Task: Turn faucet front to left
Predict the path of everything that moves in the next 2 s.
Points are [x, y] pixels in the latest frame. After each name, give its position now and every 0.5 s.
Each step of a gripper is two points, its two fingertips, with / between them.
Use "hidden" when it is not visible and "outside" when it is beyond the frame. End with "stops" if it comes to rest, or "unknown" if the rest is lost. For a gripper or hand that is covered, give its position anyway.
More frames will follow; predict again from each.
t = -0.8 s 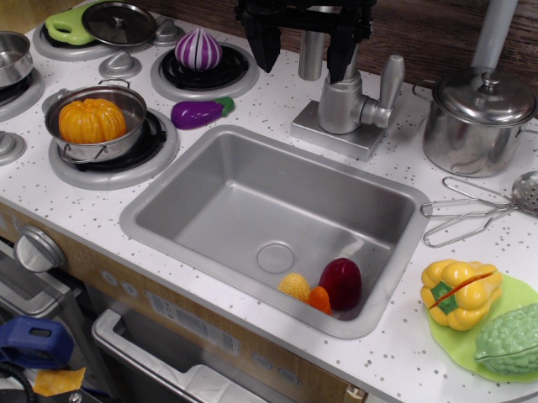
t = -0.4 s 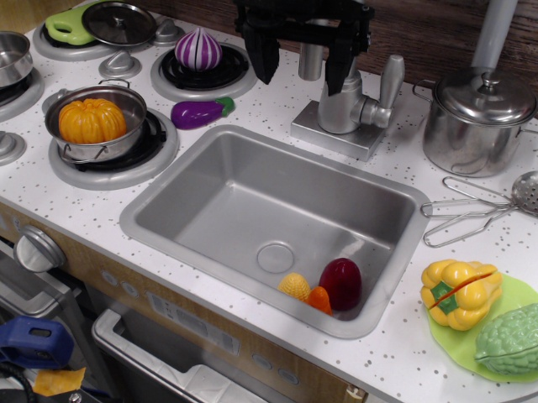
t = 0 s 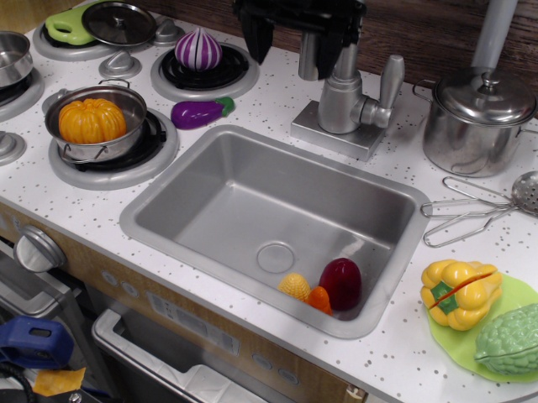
silver faucet spout: [329, 38] [325, 35] [321, 32] [317, 27] [313, 23]
black robot gripper: [258, 65]/[323, 79] [273, 44]/[319, 57] [281, 39]/[306, 48] [272, 27]/[294, 34] [264, 14]/[283, 21]

